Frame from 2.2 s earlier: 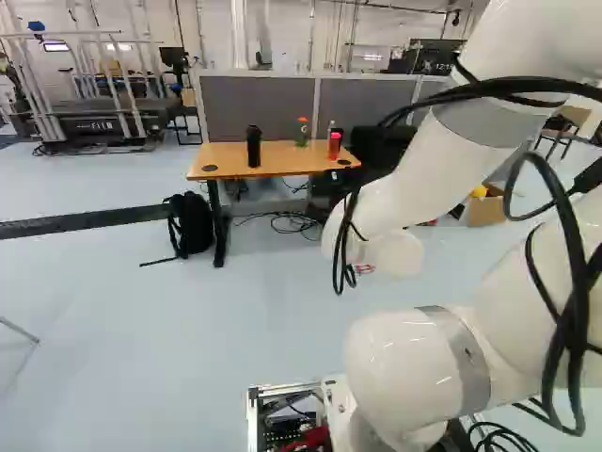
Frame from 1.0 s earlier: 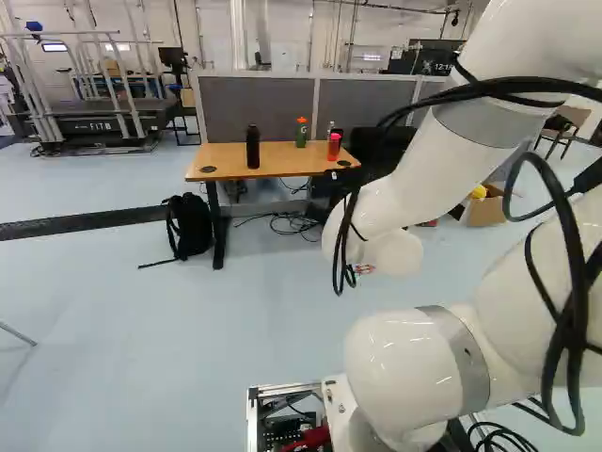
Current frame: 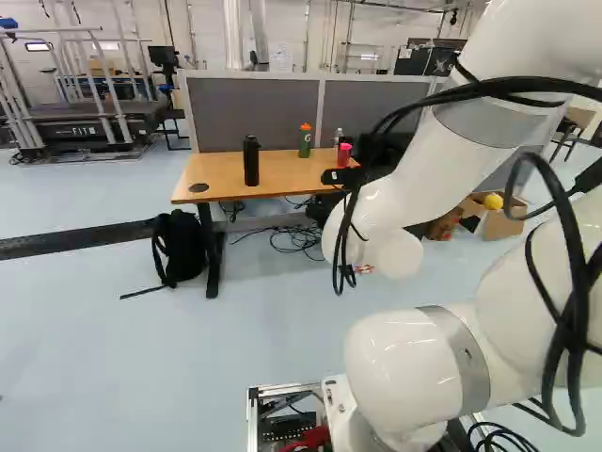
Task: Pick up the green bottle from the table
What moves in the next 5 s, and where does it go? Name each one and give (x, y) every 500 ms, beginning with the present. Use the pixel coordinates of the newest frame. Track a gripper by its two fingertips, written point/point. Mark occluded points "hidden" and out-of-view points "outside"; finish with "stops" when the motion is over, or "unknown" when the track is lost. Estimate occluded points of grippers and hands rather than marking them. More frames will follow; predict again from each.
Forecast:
green bottle with orange cap: (305, 140) (310, 148) (316, 157) (322, 167) (328, 178) (330, 183) (330, 184) hidden hidden (330, 184) (330, 184)
robot's right gripper: (312, 205)/(352, 203) (312, 205)/(352, 203) (312, 205)/(352, 203) (312, 205)/(352, 203) (312, 205)/(352, 203) (312, 205)/(352, 203) (310, 199)/(349, 197) (307, 191)/(344, 190) (305, 185)/(341, 184) (308, 196)/(341, 197) (309, 195)/(341, 196)

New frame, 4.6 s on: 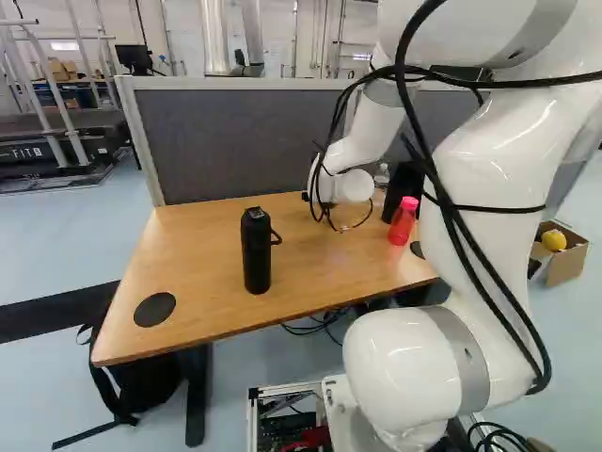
green bottle with orange cap: (330, 184) (330, 184) (330, 184) (330, 183) (332, 174) (333, 167) (334, 162) (335, 161) hidden hidden hidden
robot's right gripper: (308, 199)/(342, 199) (310, 193)/(341, 195) (313, 191)/(342, 193) (320, 189)/(334, 190) (321, 182)/(335, 182) (322, 174)/(337, 175) (322, 168)/(337, 169) (321, 167)/(338, 168) (321, 172)/(338, 172) (321, 174)/(338, 175) (321, 182)/(338, 182)

